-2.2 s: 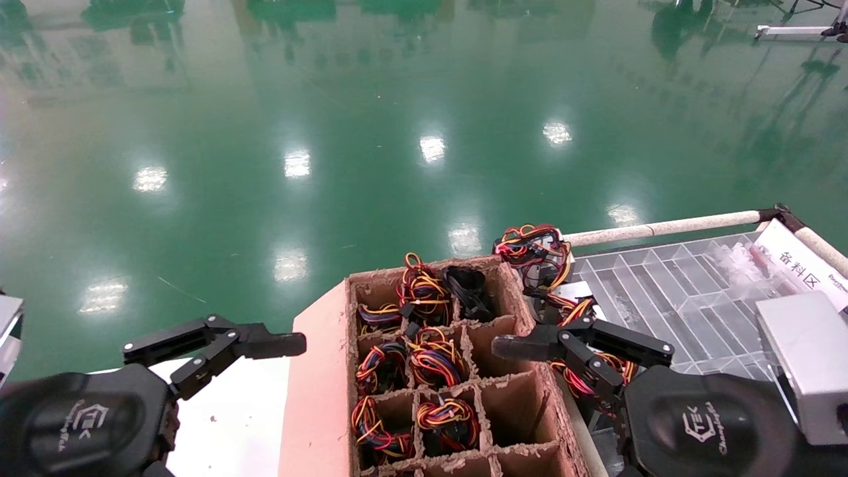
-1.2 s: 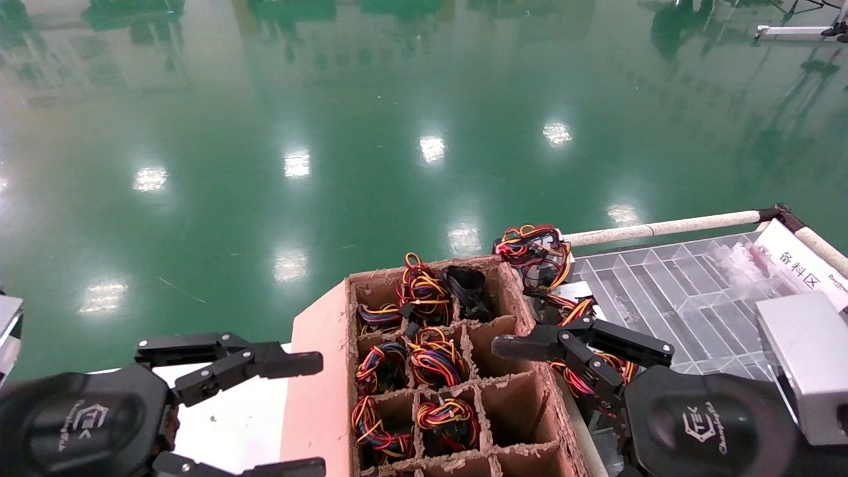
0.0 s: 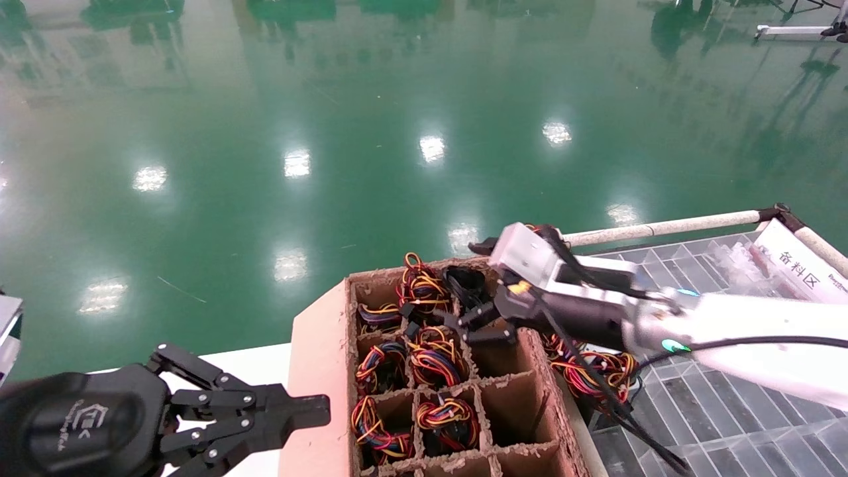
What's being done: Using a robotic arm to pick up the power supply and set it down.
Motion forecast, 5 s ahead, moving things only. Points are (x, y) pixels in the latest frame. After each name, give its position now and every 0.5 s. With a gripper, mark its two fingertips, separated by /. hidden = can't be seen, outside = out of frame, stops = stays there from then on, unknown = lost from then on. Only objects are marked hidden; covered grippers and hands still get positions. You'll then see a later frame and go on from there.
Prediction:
power supply with black cables: (473, 303) (473, 303) (473, 303) (474, 302) (481, 288) (497, 248) (585, 270) (691, 309) (723, 337) (717, 380) (703, 410)
robot's left gripper: (328, 410)/(328, 403) (328, 410)/(328, 403) (328, 416)/(328, 398) (323, 444)/(323, 375) outside/(310, 352) outside/(303, 344) stops
robot's right gripper: (442, 319)/(466, 268) (448, 304)/(469, 264) (458, 303)/(471, 280) (466, 295)/(471, 288) (475, 261)/(477, 258) (504, 170)/(506, 167) (669, 69)/(673, 65) (767, 155)/(771, 152) (755, 234)/(758, 232) (744, 292)/(746, 290) (728, 327)/(730, 324)

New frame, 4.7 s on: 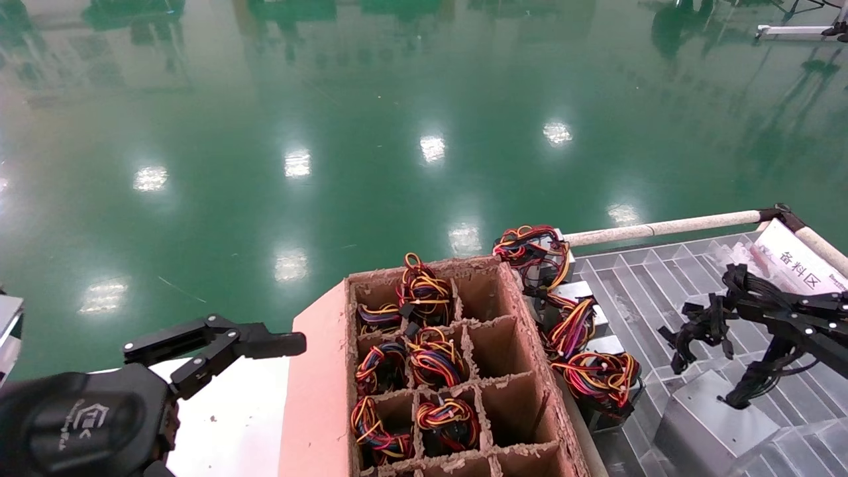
power supply with black cables: (717, 404) (694, 415) (672, 425) (645, 428) (631, 432) (644, 435) (658, 438) (665, 440) (661, 439) stops
robot's right gripper: (737, 311)/(739, 308) (721, 334)/(724, 331) (689, 345)/(691, 342) (637, 361)/(639, 358) (616, 373)/(618, 370) (661, 393)/(662, 391) (689, 385)/(691, 383) (676, 395)/(679, 392) (644, 388)/(654, 375) (609, 392)/(629, 359) (574, 411)/(594, 353)

